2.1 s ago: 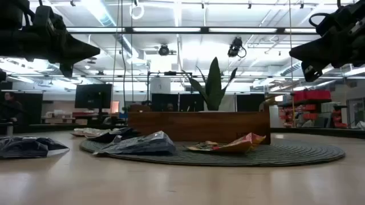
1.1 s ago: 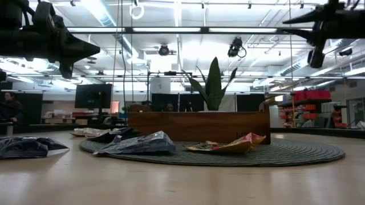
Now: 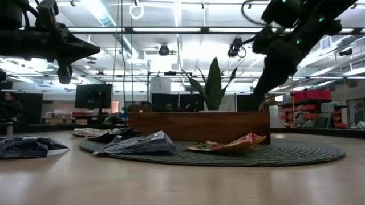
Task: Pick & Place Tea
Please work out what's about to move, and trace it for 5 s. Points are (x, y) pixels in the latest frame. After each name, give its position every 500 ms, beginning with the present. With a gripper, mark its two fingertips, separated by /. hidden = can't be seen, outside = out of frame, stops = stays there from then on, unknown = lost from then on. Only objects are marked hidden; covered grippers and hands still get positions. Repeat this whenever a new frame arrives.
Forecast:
yellow mango tea packet: hidden hidden hidden hidden hidden (204, 76) (186, 36) hidden hidden hidden hidden
robot's left gripper: (101, 53)/(101, 52) (101, 53)/(101, 52) (101, 53)/(101, 52) (101, 52)/(101, 52) (101, 44)/(101, 44) (100, 32)/(100, 31) (110, 47)/(109, 32) (133, 12)/outside outside outside outside
robot's right gripper: (254, 96)/(254, 98) (248, 124)/(247, 123) (248, 136)/(245, 133) (248, 135)/(247, 135) (235, 120)/(235, 120) (205, 76)/(205, 76) (190, 41)/(190, 41) outside outside outside outside

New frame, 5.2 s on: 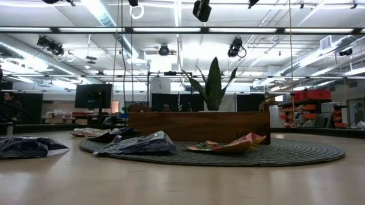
yellow mango tea packet: hidden hidden hidden hidden (175, 11) (177, 11) (178, 11) (191, 16) (216, 28) (236, 58) (240, 81)
robot's left gripper: outside outside outside outside (162, 1)/(162, 1) (162, 1)/(162, 1) (162, 1)/outside outside (149, 1)/outside (147, 5)/outside (147, 6)/outside
robot's right gripper: outside outside outside outside/(196, 1) outside/(186, 4) outside/(182, 8) (181, 1)/(181, 1) (196, 3)/(196, 3) (222, 13)/(222, 13) (244, 47)/(244, 47) (247, 67)/(247, 67)

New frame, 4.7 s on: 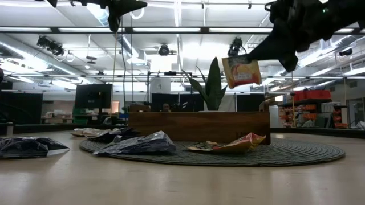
yellow mango tea packet: (242, 71) (239, 86) (240, 105) (241, 106) (242, 112) (242, 113) (242, 113) (241, 113) (237, 111) (241, 111) (245, 112)
robot's right gripper: (248, 58)/(248, 58) (245, 73)/(245, 73) (245, 90)/(245, 90) (249, 96)/(249, 98) (244, 90)/(245, 93) (234, 82)/(235, 86) (237, 83)/(237, 89) (237, 93)/(237, 97) (237, 95)/(237, 95) (239, 89)/(239, 89) (250, 97)/(250, 97)

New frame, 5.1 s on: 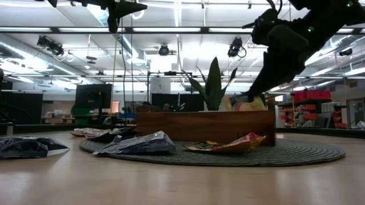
yellow mango tea packet: (245, 112) (243, 105) (247, 100) (245, 112) stops
robot's right gripper: (248, 95)/(248, 95) (247, 88)/(247, 88) (253, 85)/(253, 85) (251, 96)/(251, 96) (255, 87)/(257, 89) (247, 78)/(249, 81) (249, 106)/(248, 105) (237, 126)/(236, 122) (238, 130)/(236, 126) (244, 139)/(242, 136) (244, 138)/(244, 138)

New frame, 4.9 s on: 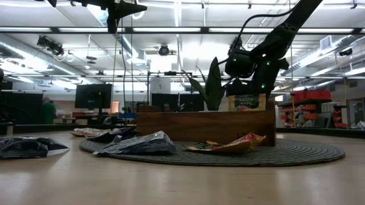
robot's left gripper: (147, 9)/outside (147, 8)/outside (147, 9)/outside (153, 5)/outside outside outside outside outside outside outside outside
robot's right gripper: (244, 138)/(244, 138) (246, 117)/(246, 117) (228, 51)/(228, 51) outside outside outside outside outside outside outside outside/(191, 4)

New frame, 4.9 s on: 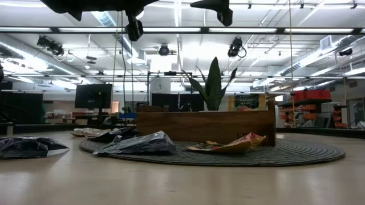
yellow mango tea packet: hidden hidden hidden (214, 29) (234, 50) (239, 71) (244, 92) (245, 97) (246, 106) stops
robot's left gripper: outside outside outside (168, 11)/(167, 0) (168, 15)/(167, 4) stops
robot's right gripper: outside/(191, 4) outside outside (226, 21)/(226, 21) (242, 39)/(242, 39) (248, 67)/(248, 67) (250, 83)/(250, 83) (250, 86)/(250, 86) (250, 84)/(252, 88) (239, 72)/(241, 79) (240, 80)/(242, 85)

